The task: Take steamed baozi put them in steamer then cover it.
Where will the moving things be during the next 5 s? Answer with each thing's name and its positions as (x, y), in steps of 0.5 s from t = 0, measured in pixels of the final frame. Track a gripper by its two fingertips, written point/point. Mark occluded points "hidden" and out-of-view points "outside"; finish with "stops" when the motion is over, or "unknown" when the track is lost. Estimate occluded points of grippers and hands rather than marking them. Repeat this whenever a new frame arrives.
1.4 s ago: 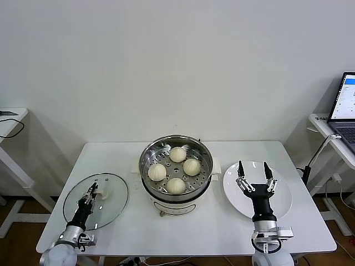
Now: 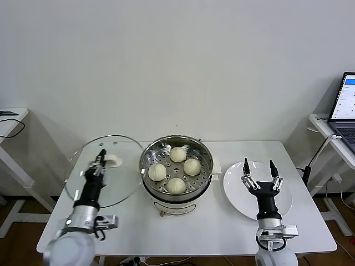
glass lid with white handle: (105, 171) (136, 166) (166, 161) (171, 159) (174, 160) (176, 162) stops
robot's left gripper: (100, 150)/(101, 152) (139, 141)/(140, 143) (164, 140)/(165, 143) (171, 138)/(171, 140) (175, 139)/(175, 142) (176, 141)/(177, 143) (177, 142)/(177, 145) (178, 144)/(178, 146) (177, 145)/(178, 149) (173, 147)/(174, 160) (132, 144)/(147, 158)
robot's right gripper: (274, 162)/(249, 160) (277, 164)/(252, 162) (274, 166)/(250, 163) (272, 168)/(247, 165) (270, 168)/(245, 166) (268, 168)/(244, 166) (267, 168)/(243, 166) (265, 168)/(241, 167) stops

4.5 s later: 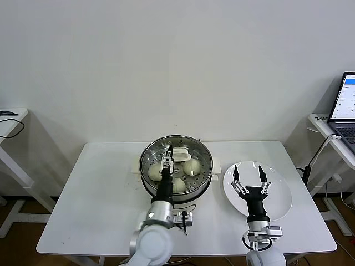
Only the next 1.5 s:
robot's left gripper: (173, 147)/(174, 160) (132, 144)/(147, 158) (94, 160)/(121, 168) (86, 171)/(114, 175)

